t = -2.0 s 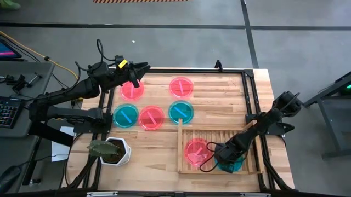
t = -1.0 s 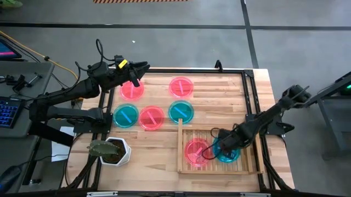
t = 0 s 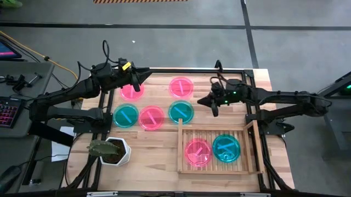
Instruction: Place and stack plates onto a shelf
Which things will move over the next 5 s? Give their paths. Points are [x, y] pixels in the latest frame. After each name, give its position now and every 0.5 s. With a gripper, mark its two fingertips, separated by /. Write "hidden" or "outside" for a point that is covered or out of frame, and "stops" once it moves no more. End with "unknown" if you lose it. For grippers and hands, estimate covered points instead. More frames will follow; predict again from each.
robot's left gripper: [150, 69]/[152, 72] [149, 68]/[152, 72] [150, 69]/[152, 72] [159, 74]/[161, 77] [160, 77]/[162, 82] [139, 98]/[141, 102] [137, 102]/[137, 106] [140, 104]/[140, 108] [140, 103]/[140, 107] [138, 102]/[136, 107] [138, 104]/[136, 108]
robot's right gripper: [198, 102]/[198, 102] [210, 97]/[210, 97] [216, 95]/[216, 95] [219, 94]/[219, 94] [218, 92]/[218, 92] [214, 94]/[214, 94] [212, 98]/[212, 98] stops

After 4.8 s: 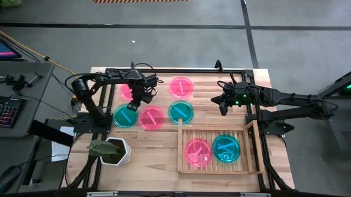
teal plate: [126, 116] [126, 116] [126, 116] [126, 117] [126, 117] [126, 117] [130, 115] [139, 104] [155, 97] [171, 90] [186, 81]
robot's left gripper: [138, 102]/[136, 107] [136, 105]/[134, 109] [134, 108]/[132, 111] [137, 106]/[134, 110] [134, 109]/[131, 112] [133, 110]/[132, 110] [134, 104]/[134, 104] [138, 90]/[138, 90] [144, 72]/[144, 72] [158, 74]/[158, 74] [172, 71]/[172, 71]
robot's right gripper: [211, 100]/[211, 100] [211, 100]/[211, 100] [211, 100]/[211, 100] [211, 100]/[211, 100] [212, 100]/[212, 100] [212, 100]/[212, 100] [212, 100]/[212, 100] [211, 100]/[211, 100] [211, 100]/[211, 100] [215, 88]/[215, 88] [203, 83]/[205, 81]

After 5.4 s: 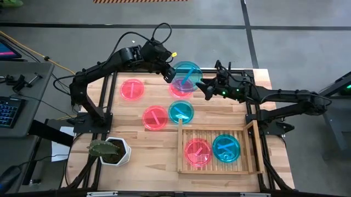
teal plate: [186, 77] [186, 76] [194, 77] [201, 77] [216, 116] [228, 147] [227, 148] [226, 148] stops
robot's left gripper: [173, 69]/[173, 69] [173, 69]/[173, 69] [177, 65]/[177, 66] [164, 60]/[166, 65] [161, 67]/[163, 71] stops
robot's right gripper: [197, 83]/[201, 80] [198, 80]/[198, 79] [199, 79]/[199, 79] [211, 80]/[211, 80] [230, 125]/[230, 125] [235, 138]/[235, 138] [230, 137]/[230, 137] [231, 137]/[231, 137] [230, 135]/[230, 134] [229, 136]/[230, 131] [226, 131]/[227, 125]

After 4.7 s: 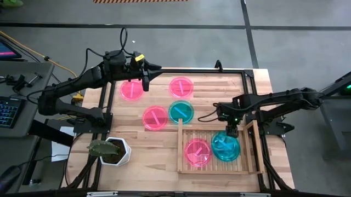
robot's right gripper: [228, 133]/[229, 126] [221, 131]/[222, 124] [213, 126]/[216, 120] [213, 123]/[215, 119] [217, 126]/[217, 125] [217, 126]/[217, 126] [212, 128]/[212, 128] [215, 135]/[215, 135] [213, 129]/[213, 129] [215, 104]/[215, 104] [204, 98]/[204, 97]

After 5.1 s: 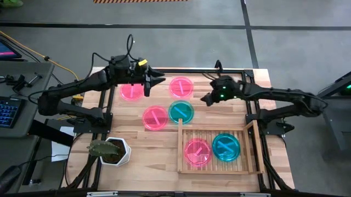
teal plate: [181, 112] [181, 112] [181, 112] [182, 112] [191, 108] [211, 123] [223, 140] [229, 147] stops
robot's left gripper: [164, 75]/[165, 79] [166, 78]/[166, 81] [163, 72]/[164, 75] [163, 68]/[164, 71] [155, 58]/[155, 61] [152, 58]/[152, 61] stops
robot's right gripper: [201, 100]/[203, 99] [191, 111]/[197, 110] [188, 111]/[194, 111] [192, 111]/[192, 111] [199, 98]/[199, 98] [215, 110]/[215, 110] [231, 130]/[231, 130] [230, 132]/[230, 132] stops

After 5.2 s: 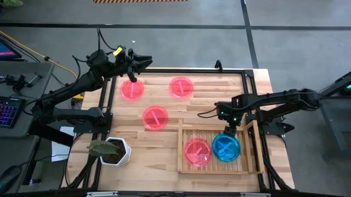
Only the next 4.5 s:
pink plate: [181, 88] [181, 88] [181, 88] [181, 88] [181, 88] [181, 88] [181, 88] [188, 94] [198, 102] [207, 110]
robot's left gripper: [152, 57]/[153, 60] [152, 57]/[153, 60] [152, 58]/[153, 60] [153, 60]/[153, 63] [153, 63]/[154, 66] [154, 74]/[156, 76] [158, 72]/[160, 74] [158, 73]/[160, 75] [151, 60]/[151, 63] [144, 58]/[145, 60]
robot's right gripper: [228, 135]/[231, 129] [212, 124]/[214, 119] [206, 99]/[210, 95] [209, 84]/[214, 84] [200, 84]/[205, 84] [194, 88]/[200, 90] [188, 91]/[192, 94] [189, 90]/[190, 90] [192, 82]/[192, 82] [216, 99]/[216, 99]

